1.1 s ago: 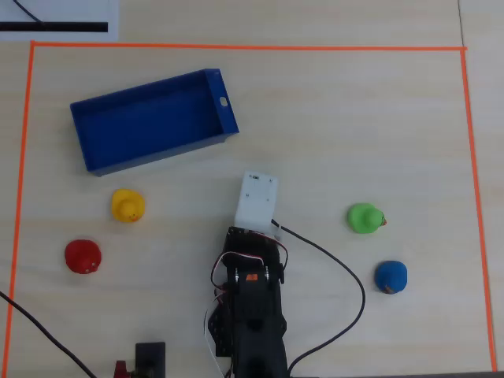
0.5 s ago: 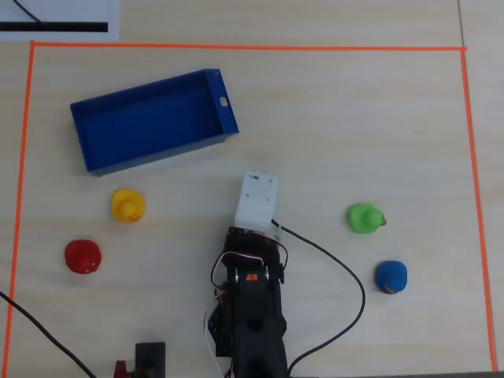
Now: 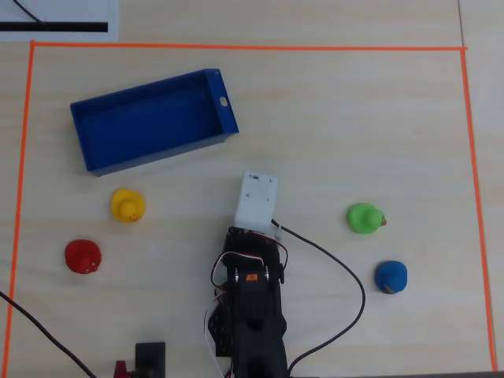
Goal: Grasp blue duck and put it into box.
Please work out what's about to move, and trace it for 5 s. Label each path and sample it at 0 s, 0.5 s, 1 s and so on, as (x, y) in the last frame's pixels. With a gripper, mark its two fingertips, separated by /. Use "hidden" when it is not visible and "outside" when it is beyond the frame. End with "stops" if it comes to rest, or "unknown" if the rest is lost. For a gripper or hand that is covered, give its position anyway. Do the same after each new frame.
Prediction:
blue duck: (391, 277) (391, 277) (391, 277) (391, 277) hidden hidden (391, 277) (391, 277) (391, 277) (385, 259) (354, 176)
gripper: (247, 233)/(247, 233) (247, 233)/(247, 233) (247, 233)/(247, 233) (247, 233)/(247, 233) (308, 194)/(291, 180) (484, 248)/(475, 205) (466, 276)/(457, 237) (429, 294)/(419, 257) (398, 290)/(386, 255) (395, 290)/(389, 273) (388, 194)/(386, 187)

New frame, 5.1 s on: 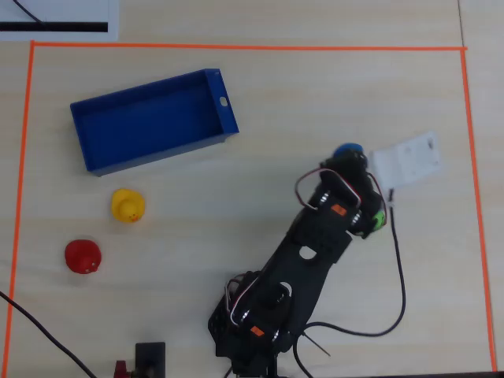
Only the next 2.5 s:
blue duck: (348, 160) hidden hidden hidden (102, 151) (102, 151)
gripper: (351, 165)/(349, 158) (137, 169)/(131, 166) (136, 119)/(131, 115) (177, 140)/(147, 122) (239, 184)/(239, 184) (243, 232)/(243, 232)

